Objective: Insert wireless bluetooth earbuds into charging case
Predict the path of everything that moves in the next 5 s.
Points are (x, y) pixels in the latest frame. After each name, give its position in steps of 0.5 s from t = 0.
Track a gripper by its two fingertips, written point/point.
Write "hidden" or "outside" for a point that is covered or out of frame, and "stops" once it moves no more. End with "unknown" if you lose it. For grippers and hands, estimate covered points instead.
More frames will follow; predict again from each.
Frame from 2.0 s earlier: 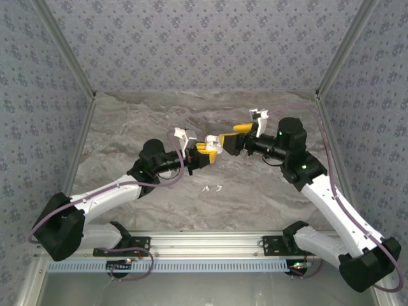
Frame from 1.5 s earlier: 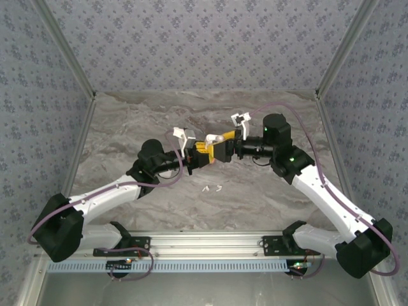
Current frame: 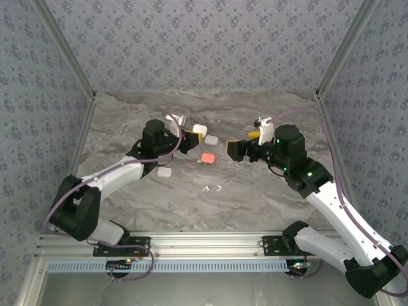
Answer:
white charging case: (200, 131) (193, 134) (193, 138) hidden hidden hidden hidden hidden (194, 139) hidden hidden
white charging case: (164, 172) (164, 172) (164, 172) (164, 172) (164, 172) (164, 172) hidden hidden hidden (184, 146) hidden
robot's left gripper: (199, 131)/(201, 132) (191, 134)/(193, 134) (194, 138)/(196, 137) (190, 139)/(197, 137) (168, 128)/(183, 125) (132, 145)/(146, 134) (123, 154)/(136, 140) (124, 155)/(136, 141) (129, 154)/(140, 141) (160, 141)/(167, 134) (183, 140)/(190, 138)
robot's right gripper: (228, 141)/(248, 134) (231, 145)/(253, 140) (232, 147)/(253, 142) (232, 148)/(253, 143) (215, 154)/(233, 146) (169, 172)/(182, 155) (161, 179)/(168, 163) (163, 181)/(167, 169) (172, 177)/(175, 169) (189, 147)/(193, 138) (193, 144)/(197, 134)

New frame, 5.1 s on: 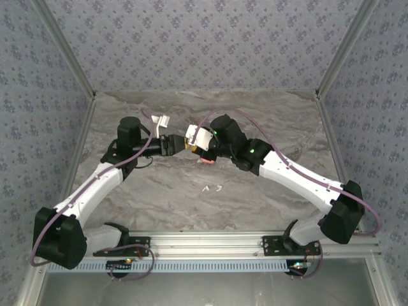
white charging case: hidden hidden (193, 135) (195, 137) (196, 139) (198, 140) (196, 139) (190, 140) (183, 144) (180, 145) (180, 145)
robot's left gripper: (186, 141)/(192, 140) (193, 140)/(194, 140) (191, 135)/(193, 135) (191, 137)/(192, 138) (196, 140)/(197, 142) (197, 141)/(198, 143) (196, 141)/(198, 143) (188, 142)/(190, 144) (180, 147)/(182, 149) stops
robot's right gripper: (193, 144)/(197, 134) (193, 144)/(196, 134) (198, 146)/(210, 123) (207, 139)/(220, 123) (201, 139)/(213, 125) (201, 132)/(214, 118) (208, 129)/(223, 115) (216, 142)/(229, 134) (205, 182)/(215, 177) (202, 186)/(210, 182) (203, 189)/(209, 187)

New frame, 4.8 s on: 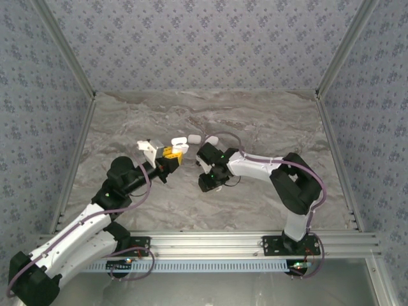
white charging case: (180, 145) (180, 145) (180, 145) (184, 147) (186, 148) (187, 149) (187, 149) (187, 149) (186, 146) stops
white earbud: hidden hidden hidden (194, 140) (189, 142) (186, 145) (185, 148) (183, 150) (182, 148) stops
robot's left gripper: (177, 148)/(180, 150) (177, 148)/(180, 150) (178, 148)/(180, 150) (182, 149)/(184, 151) (185, 151)/(188, 153) (185, 151)/(188, 153) (186, 151)/(188, 153) (186, 151)/(189, 153) (183, 148)/(185, 150) stops
robot's right gripper: (203, 188)/(210, 184) (204, 189)/(208, 188) (207, 172)/(210, 170) (201, 141)/(204, 138) (188, 142)/(191, 139) (188, 145)/(190, 142) (185, 148)/(188, 144) (185, 146)/(192, 135) (211, 150)/(222, 143) (218, 185)/(227, 183) (217, 187)/(224, 185)

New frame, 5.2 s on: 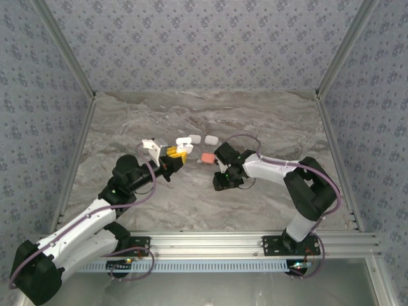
white charging case: (184, 145) (184, 145) (189, 147) (197, 150) (200, 152) (200, 151) (200, 151) (201, 152) (202, 152) (200, 150) (185, 143)
white earbud: (180, 147) (180, 147) (185, 148) (193, 151) (196, 152) (196, 151) (196, 151) (197, 152) (198, 152) (196, 150) (181, 142)
white earbud: hidden hidden hidden (222, 137) (210, 143) (207, 147) (206, 150) (197, 170) (168, 208) (145, 224) (145, 224)
robot's left gripper: (182, 148)/(185, 150) (182, 148)/(185, 150) (187, 149)/(189, 151) (195, 152)/(197, 155) (199, 153)/(200, 156) (199, 153)/(200, 155) (199, 153)/(201, 155) (200, 153)/(201, 155) (200, 153)/(201, 155) (199, 153)/(201, 155) (187, 143)/(189, 144)
robot's right gripper: (217, 187)/(223, 186) (217, 188)/(222, 187) (221, 167)/(225, 165) (221, 139)/(225, 135) (210, 144)/(213, 138) (208, 147)/(211, 141) (207, 150)/(209, 144) (206, 152)/(209, 147) (209, 150)/(212, 144) (210, 149)/(214, 143) (215, 152)/(225, 139)

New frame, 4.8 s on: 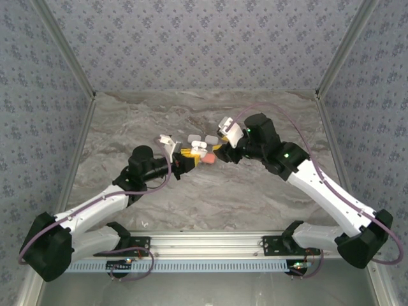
white charging case: (199, 149) (163, 133) (152, 133) (148, 132) (144, 131) (140, 131) (141, 131) (142, 131) (143, 132) stops
white earbud: (195, 149) (161, 132) (150, 133) (146, 132) (142, 131) (138, 130) (139, 130) (140, 130) (141, 131) stops
white earbud: (145, 224) (145, 224) (145, 224) hidden hidden hidden hidden hidden hidden hidden (199, 185)
robot's left gripper: (197, 151)/(199, 153) (163, 135)/(165, 135) (151, 136)/(154, 135) (141, 132)/(144, 131) (140, 133)/(142, 132) (140, 133)/(142, 132) (140, 133)/(142, 132) (141, 133)/(144, 132) (143, 135)/(146, 134) stops
robot's right gripper: (213, 147)/(220, 136) (212, 166)/(227, 145) (206, 166)/(219, 147) (174, 215)/(173, 191) (147, 224)/(144, 211) (145, 230)/(141, 220) (144, 229)/(142, 224) (164, 203)/(164, 199) (195, 186)/(197, 181) (202, 179)/(209, 170) (202, 183)/(210, 176)

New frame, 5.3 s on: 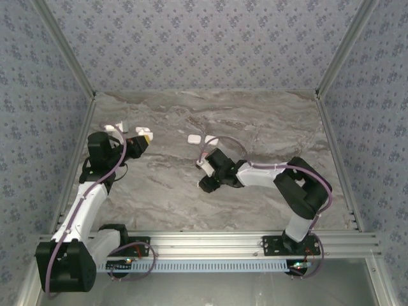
white charging case: (145, 133) (144, 134) (144, 134) (143, 134) (143, 134) (143, 134) (143, 134) (142, 133) (142, 134) (154, 135) (166, 135)
white earbud: (142, 133) (142, 133) (141, 133) (141, 133) (140, 133) (140, 133) (140, 133) (140, 133) (140, 133) (151, 134) (163, 135)
robot's left gripper: (144, 136)/(146, 135) (144, 137)/(146, 136) (143, 137)/(145, 136) (142, 136)/(145, 136) (142, 136)/(145, 136) (142, 136)/(145, 136) (142, 136)/(145, 136) (142, 136)/(144, 136) (142, 136)/(144, 136) (146, 138)/(149, 137) (181, 138)/(183, 140)
robot's right gripper: (202, 185)/(210, 177) (196, 192)/(204, 182) (196, 192)/(204, 182) (180, 185)/(193, 176) (187, 191)/(200, 181) (196, 191)/(209, 182) (194, 187)/(206, 177) (193, 192)/(201, 184) (194, 190)/(199, 185) (202, 177)/(205, 175) (219, 128)/(222, 127)

